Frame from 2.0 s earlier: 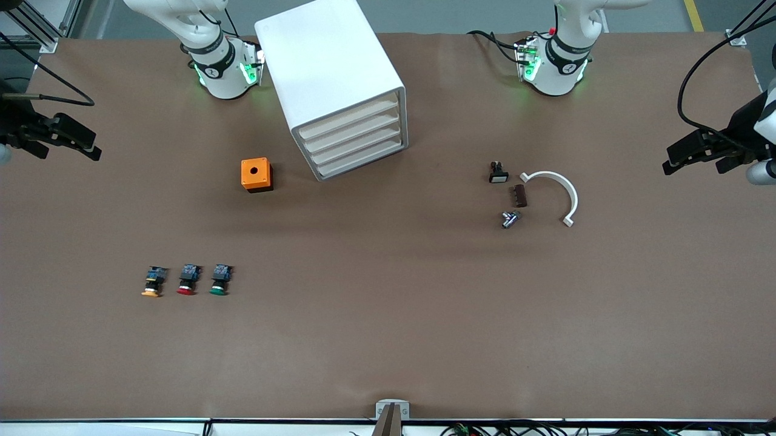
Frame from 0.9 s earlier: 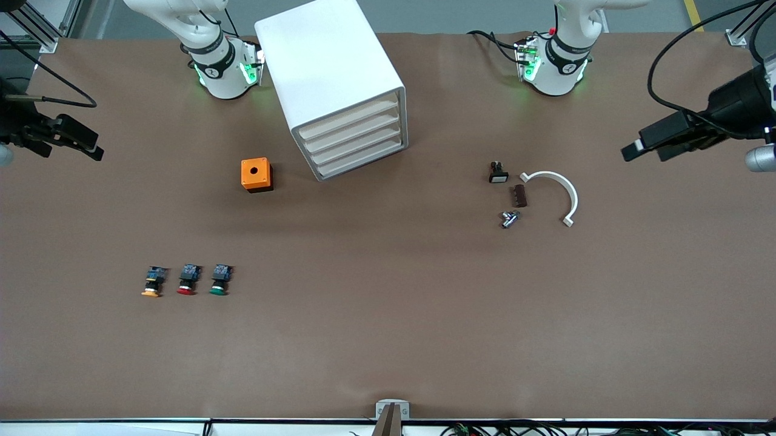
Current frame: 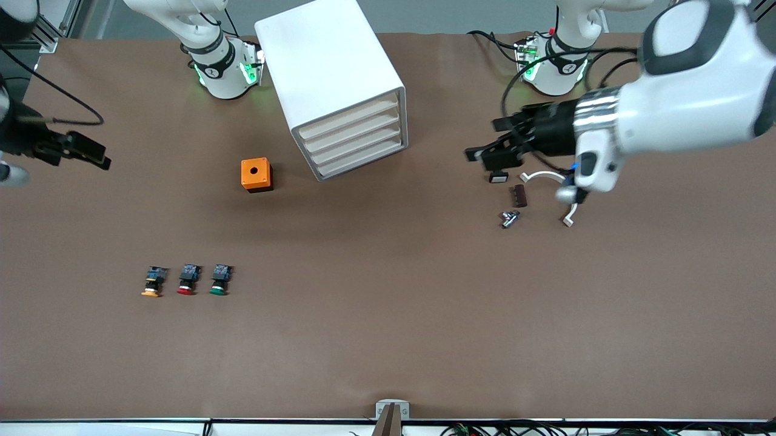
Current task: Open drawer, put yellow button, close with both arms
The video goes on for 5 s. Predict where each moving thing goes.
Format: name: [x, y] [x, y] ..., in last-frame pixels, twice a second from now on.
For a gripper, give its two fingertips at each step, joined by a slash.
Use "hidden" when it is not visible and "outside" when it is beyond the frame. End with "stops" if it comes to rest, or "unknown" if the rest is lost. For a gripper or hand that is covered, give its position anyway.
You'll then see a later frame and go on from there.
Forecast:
yellow push button: [154, 281] [154, 281] [154, 281] [154, 281] [154, 281] [154, 281] [152, 279] [151, 278] [153, 251] [214, 199] [282, 169]
white drawer: [330, 73] [330, 73] [330, 73] [330, 73] [330, 73] [330, 73] [332, 78] [333, 82] [344, 106] [352, 124] [352, 126]
robot's left gripper: [468, 154]/[493, 127] [413, 181]/[430, 141] [388, 172]/[396, 135] [383, 150]/[386, 121] [376, 133]/[376, 116] [366, 114]/[365, 102] [366, 109]/[365, 105] [366, 116]/[366, 112] [381, 140]/[381, 137] [393, 160]/[393, 155] [398, 184]/[407, 159]
robot's right gripper: [61, 161]/[107, 165] [81, 211]/[120, 217] [106, 247]/[142, 254] [114, 270]/[146, 274] [130, 271]/[161, 274] [137, 274]/[167, 277] [145, 275]/[168, 278] [151, 272]/[162, 273] [155, 238]/[167, 242] [222, 185]/[233, 193] [296, 153]/[306, 163]

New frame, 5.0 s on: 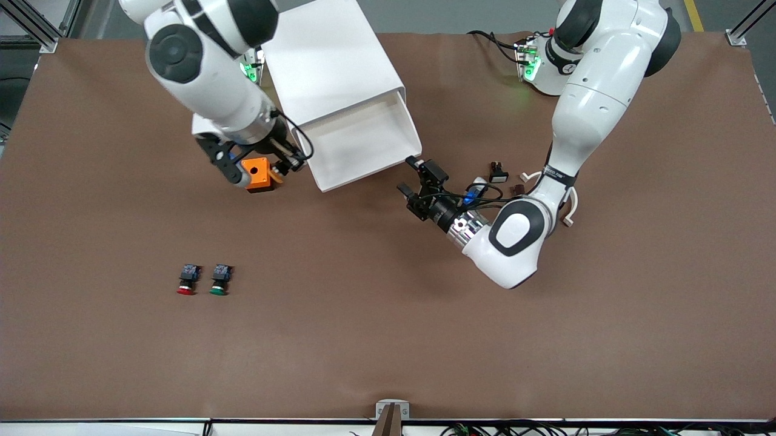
yellow push button: [280, 170] [312, 159] [345, 149] [377, 139] [381, 140] [382, 140] hidden hidden hidden hidden hidden
white drawer: [352, 126] [352, 126] [352, 126] [352, 126] [352, 126] [352, 125] [349, 119] [341, 101] [334, 83] [331, 76] [330, 73]
robot's left gripper: [398, 182]/[406, 158] [400, 208]/[419, 175] [408, 221]/[433, 192] [416, 236]/[446, 213] [404, 236]/[436, 215] [387, 221]/[419, 203] [367, 196]/[400, 181] [354, 179]/[387, 165] [343, 161]/[374, 146] [335, 149]/[365, 132] [333, 143]/[362, 126]
robot's right gripper: [292, 154]/[301, 164] [350, 129]/[358, 139] [375, 120]/[381, 130] [387, 128]/[392, 138] [391, 127]/[401, 147] [335, 127]/[364, 154] [223, 163]/[264, 180] [97, 185]/[142, 189] [55, 185]/[102, 187] [53, 186]/[100, 188] [39, 183]/[88, 185]

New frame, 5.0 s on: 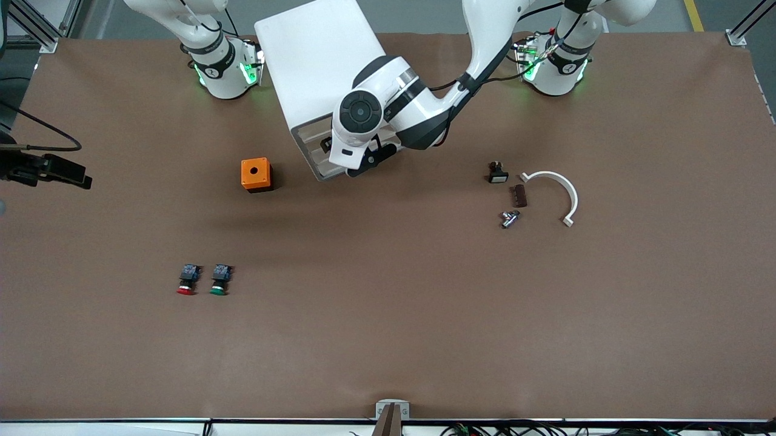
robot's left gripper: [333, 143]/[362, 126] [350, 156]/[381, 137] [450, 162]/[490, 144] [562, 142]/[609, 132] [633, 129]/[682, 124] [642, 156]/[691, 151] [642, 166]/[691, 162] [646, 171]/[694, 167] [649, 174]/[698, 169] [653, 173]/[702, 168] [657, 174]/[706, 168]
robot's right gripper: [39, 181]/[88, 184] [40, 169]/[90, 171] [37, 161]/[87, 163] [37, 154]/[87, 156] [37, 147]/[87, 148] [40, 142]/[89, 144] [40, 142]/[90, 144] [44, 145]/[92, 146] [42, 150]/[91, 151] stops

